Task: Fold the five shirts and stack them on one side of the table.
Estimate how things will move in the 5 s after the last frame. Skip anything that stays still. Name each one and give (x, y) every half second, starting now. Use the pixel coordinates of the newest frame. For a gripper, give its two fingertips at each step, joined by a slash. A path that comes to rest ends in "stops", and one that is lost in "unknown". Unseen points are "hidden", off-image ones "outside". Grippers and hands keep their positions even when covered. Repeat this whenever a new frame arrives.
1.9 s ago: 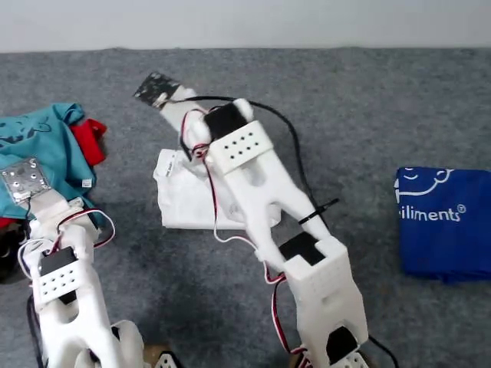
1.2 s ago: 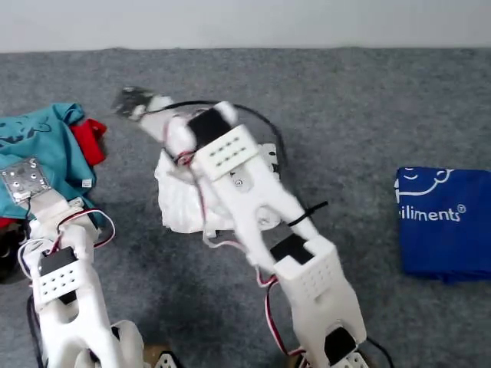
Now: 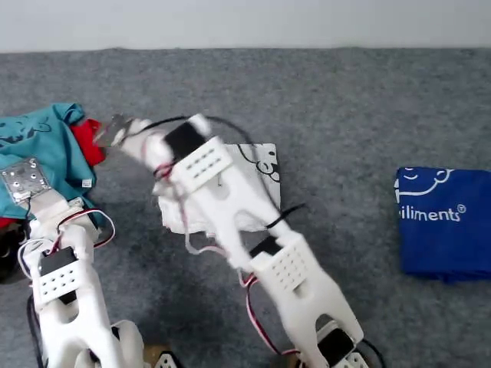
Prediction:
right gripper: (183, 192)/(191, 182) (175, 224)/(183, 215) (179, 205)/(187, 196) (183, 187)/(192, 177) (186, 168)/(196, 159) (184, 181)/(193, 171) (173, 216)/(180, 205) (183, 179)/(193, 168) (222, 193)/(247, 185) (238, 212)/(278, 204) (246, 220)/(278, 213)

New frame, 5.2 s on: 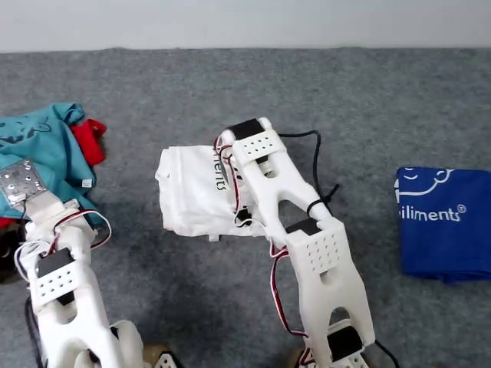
white printed shirt: (220, 189) (239, 192) (260, 186) (277, 180) (277, 180) (277, 180) (277, 182) (275, 182) (273, 182) stops
right gripper: (247, 220)/(270, 215) (284, 209)/(293, 203) (307, 186)/(318, 178) (317, 171)/(330, 162) (282, 188)/(297, 178) (266, 210)/(279, 199) (260, 219)/(272, 208) (258, 216)/(269, 206) (253, 212)/(264, 202) (249, 207)/(261, 197) (250, 197)/(261, 188)

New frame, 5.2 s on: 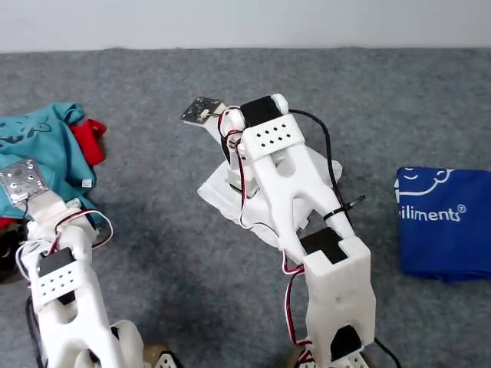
white printed shirt: (271, 182) (269, 183) (269, 183) (269, 183) (269, 183) (294, 187) (319, 191) (362, 187) (431, 171) (447, 215) (452, 210)
right gripper: (250, 193)/(262, 184) (247, 221)/(259, 212) (260, 213)/(280, 208) (273, 205)/(301, 204) (285, 197)/(322, 201) (314, 191)/(340, 193) (343, 186)/(359, 186) (388, 181)/(397, 179) (456, 176)/(464, 173) (474, 219)/(483, 217) (489, 216)/(489, 215)

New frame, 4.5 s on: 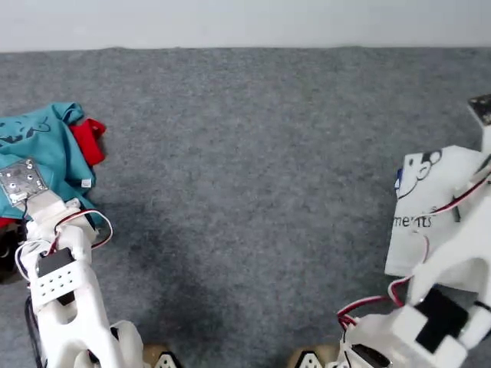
white printed shirt: (447, 215) (452, 210) (458, 215) stops
left gripper: (84, 224)/(77, 228) (84, 224)/(77, 228) (87, 225)/(79, 229) (87, 225)/(79, 229) (87, 225)/(79, 229) (89, 222)/(80, 226) (96, 213)/(79, 212) (106, 212)/(76, 200) (112, 221)/(77, 202) (104, 221)/(77, 203) (91, 186)/(83, 182)
right gripper: (474, 219)/(483, 217) (489, 216)/(489, 215) (489, 239)/(489, 239) (462, 239)/(488, 239) (427, 236)/(448, 239) (414, 218)/(431, 221) (400, 235)/(413, 236) (388, 255)/(401, 255) (387, 261)/(399, 261) stops

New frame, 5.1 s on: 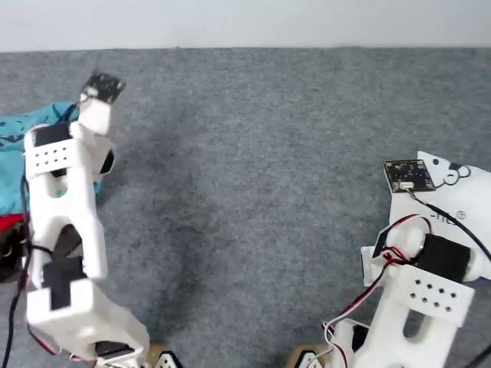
teal printed shirt: (39, 156) (60, 141) (157, 173) (170, 182) (161, 188) (134, 195) (121, 200) (119, 202) (119, 202) (126, 198) (147, 189)
left gripper: (95, 170)/(87, 166) (146, 110)/(137, 105) (259, 140)/(252, 131) (172, 181)/(163, 173) (88, 202)/(78, 198) (29, 213)/(19, 212) (10, 221)/(1, 221) (9, 224)/(1, 224) (9, 224)/(1, 224) (29, 207)/(19, 206) (69, 155)/(57, 152)
right gripper: (387, 261)/(399, 261) (387, 261)/(399, 261) (387, 261)/(399, 261) (378, 262)/(390, 261) (331, 257)/(343, 251) (261, 238)/(275, 227) (210, 231)/(226, 215) (185, 235)/(202, 219) (186, 233)/(198, 222) (203, 196)/(210, 190) (248, 135)/(255, 128)

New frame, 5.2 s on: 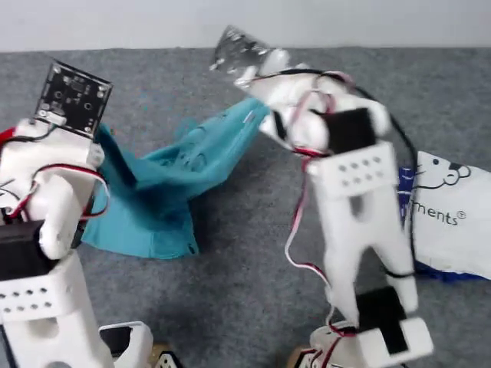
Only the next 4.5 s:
teal printed shirt: (158, 184) (181, 144) (192, 149) (203, 197) (218, 200) (226, 185) (228, 174) (227, 192) (225, 214) (225, 224)
left gripper: (87, 127)/(75, 124) (46, 40)/(29, 32) (0, 73)/(0, 65) (29, 44)/(13, 33) (102, 55)/(88, 48) (143, 44)/(133, 40) (153, 32)/(143, 26) (146, 84)/(137, 77) (135, 166)/(128, 159) (139, 235)/(132, 229)
right gripper: (271, 109)/(278, 101) (344, 38)/(354, 28) (441, 96)/(460, 55) (410, 145)/(425, 122) (378, 123)/(390, 111) (357, 94)/(367, 86) (351, 85)/(360, 78) (355, 116)/(362, 109) (359, 165)/(366, 158) (360, 210)/(368, 204)

